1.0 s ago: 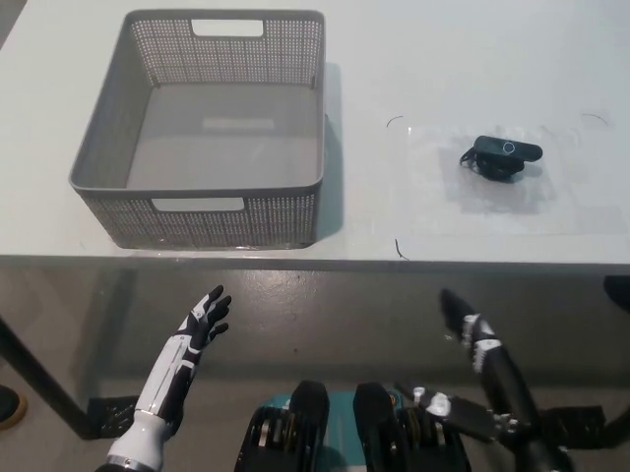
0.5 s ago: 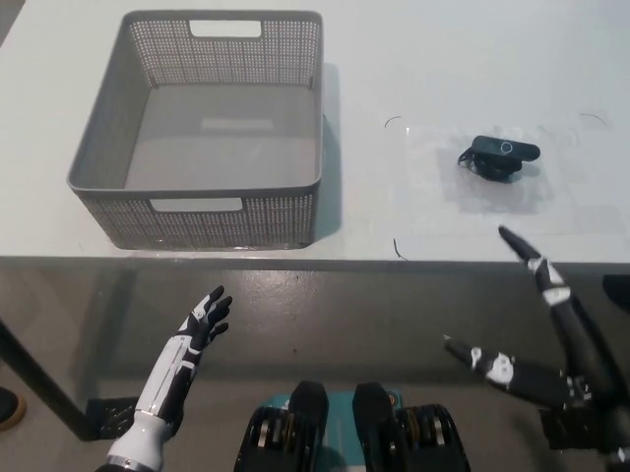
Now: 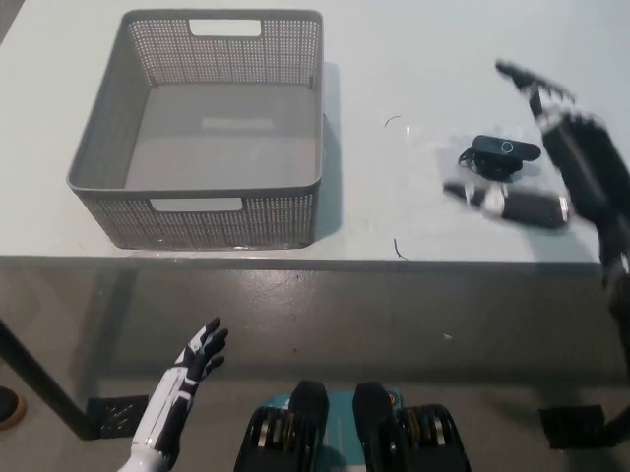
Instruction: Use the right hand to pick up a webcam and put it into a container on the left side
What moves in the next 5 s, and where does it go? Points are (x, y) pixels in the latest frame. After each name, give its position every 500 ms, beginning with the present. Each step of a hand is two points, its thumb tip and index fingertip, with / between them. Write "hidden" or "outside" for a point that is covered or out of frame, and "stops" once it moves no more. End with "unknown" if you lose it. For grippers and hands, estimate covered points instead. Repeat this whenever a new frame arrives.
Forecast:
black webcam: (501, 157) (501, 157) (501, 157) (501, 157) (502, 156) (504, 146) (502, 115) hidden hidden (195, 12) (220, 58)
left robot hand: (223, 359)/(218, 319) (225, 364)/(218, 323) (227, 364)/(219, 323) (228, 362)/(219, 321) (228, 359)/(219, 318) (227, 349)/(218, 307) (227, 348)/(218, 307) (228, 348)/(217, 306) (230, 349)/(219, 306) (235, 350)/(227, 307) (239, 345)/(234, 301)
right robot hand: (444, 186)/(497, 65) (442, 101)/(481, 9) (462, 139)/(496, 64) (465, 165)/(501, 105) (467, 181)/(495, 125) (480, 157)/(493, 120) (478, 128)/(494, 91) (475, 2)/(492, 0) outside (172, 14)/(188, 5) (198, 69)/(206, 32)

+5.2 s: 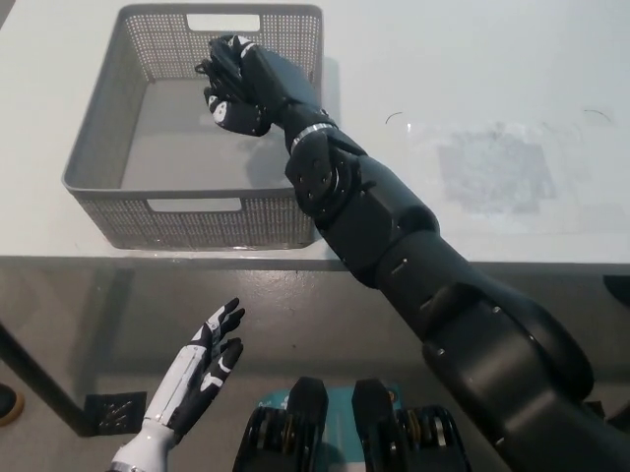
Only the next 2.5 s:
black webcam: (230, 76) (250, 193) (255, 196) stops
left robot hand: (240, 343)/(237, 299) (243, 340)/(242, 298) (245, 340)/(244, 298) (245, 341)/(244, 300) (244, 337)/(242, 294) (241, 330)/(238, 287)
right robot hand: (208, 91)/(214, 42) (196, 122)/(218, 28) (212, 36)/(274, 0) (335, 49)/(415, 0) (429, 210)/(492, 106) (441, 349)/(482, 236)

